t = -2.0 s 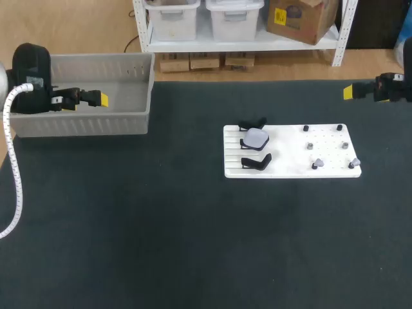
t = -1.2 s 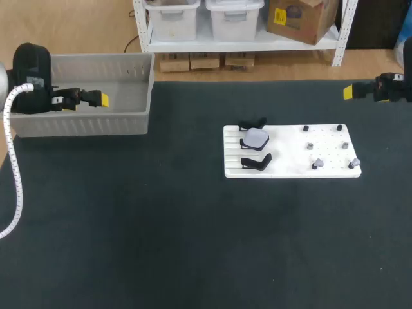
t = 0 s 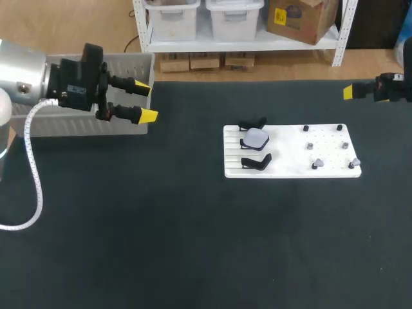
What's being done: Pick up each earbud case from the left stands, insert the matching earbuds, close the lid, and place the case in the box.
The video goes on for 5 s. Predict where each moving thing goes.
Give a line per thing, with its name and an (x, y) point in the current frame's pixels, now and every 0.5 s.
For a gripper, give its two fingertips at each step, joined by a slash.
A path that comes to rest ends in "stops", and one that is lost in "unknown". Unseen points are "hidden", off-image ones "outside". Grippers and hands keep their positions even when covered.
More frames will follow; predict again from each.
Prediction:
robot's left gripper: (149, 92)/(155, 115) (153, 93)/(153, 116) (178, 106)/(176, 133) (209, 107)/(206, 131) (221, 118)/(219, 142) (232, 128)/(232, 147) (238, 131)/(238, 149) (246, 134)/(246, 146) (248, 134)/(248, 146) (247, 131)/(248, 147) (246, 134)/(247, 149)

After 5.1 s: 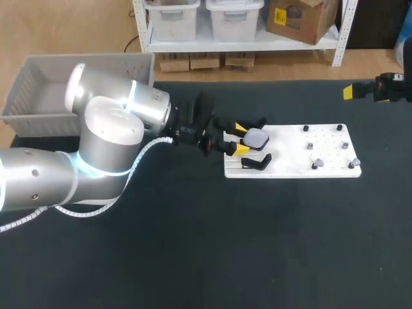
lavender earbud case: (256, 138) (256, 138) (256, 138) (256, 137) (252, 130) (247, 121) stops
robot's left gripper: (246, 135)/(247, 149) (249, 136)/(251, 150) (252, 137)/(253, 149) (255, 138)/(255, 145) (250, 127)/(251, 134) (245, 118)/(244, 125) (248, 117)/(248, 125) stops
robot's right gripper: (346, 96)/(375, 98) (346, 96)/(375, 98) (346, 96)/(375, 98) (346, 96)/(375, 98) (346, 96)/(375, 98) (346, 96)/(375, 98) (346, 96)/(375, 98) (346, 96)/(375, 98) (317, 103)/(344, 98) (283, 128)/(312, 123) (258, 130)/(287, 125)

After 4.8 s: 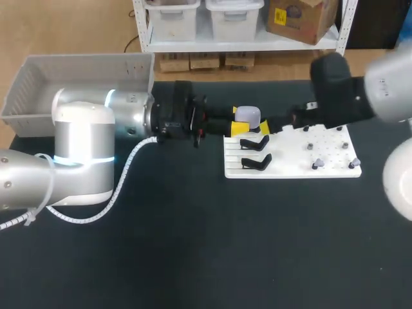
robot's right gripper: (265, 131)/(294, 125) (254, 126)/(282, 122) (251, 124)/(278, 120) (250, 120)/(276, 117) (259, 106)/(286, 101) (282, 121)/(315, 115) (313, 145)/(350, 137) (331, 160)/(371, 150) (331, 159)/(371, 150) (338, 164)/(377, 157) (339, 167)/(373, 159)

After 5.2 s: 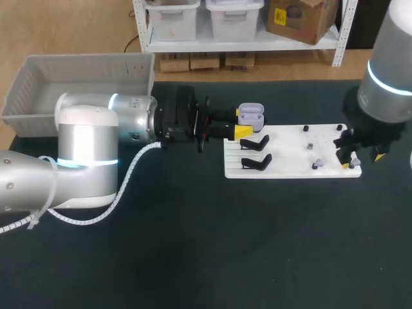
lavender earbud case: (251, 117) (251, 117) (251, 117) (251, 117) (251, 117) (251, 117) (251, 117) (251, 117) (254, 118) (260, 121) (263, 123)
lavender earbud: (355, 163) (355, 163) (355, 163) (356, 163) (357, 162) (358, 162) (361, 157) (356, 156) (352, 154) (345, 147) (346, 138)
robot's left gripper: (253, 120)/(252, 128) (253, 120)/(252, 128) (253, 120)/(252, 128) (253, 120)/(252, 128) (253, 120)/(252, 128) (253, 120)/(252, 128) (253, 120)/(252, 128) (253, 120)/(252, 128) (253, 120)/(252, 128) (264, 125)/(263, 133) (265, 126)/(264, 135)
robot's right gripper: (345, 165)/(372, 158) (350, 166)/(370, 159) (349, 167)/(367, 161) (352, 167)/(366, 162) (353, 166)/(363, 163) (354, 165)/(361, 162) (359, 162)/(367, 160) (353, 159)/(362, 158) (348, 156)/(356, 156) (343, 148)/(351, 150) (344, 140)/(352, 142)

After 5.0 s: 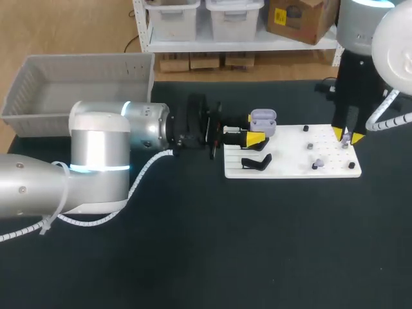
lavender earbud: (346, 138) (341, 137) (315, 127) (300, 120) (294, 120) (274, 119) (269, 115) stops
robot's right gripper: (344, 140)/(352, 142) (340, 140)/(348, 142) (311, 129)/(319, 133) (300, 123)/(307, 126) (296, 125)/(303, 128) (273, 122)/(280, 125) (268, 115)/(275, 118) (267, 118)/(273, 121) stops

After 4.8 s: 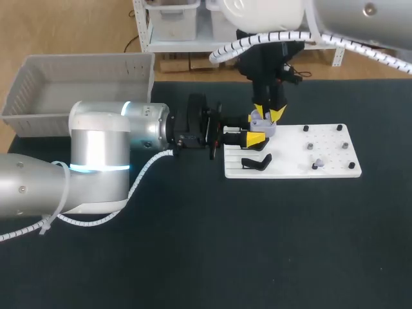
robot's right gripper: (269, 119)/(275, 122) (270, 120)/(276, 122) (270, 121)/(276, 123) (259, 118)/(278, 125) (272, 114)/(292, 122) (291, 130)/(323, 143) (292, 131)/(333, 152) (295, 133)/(338, 151) (299, 152)/(343, 166) (317, 160)/(349, 168) (325, 157)/(344, 162)

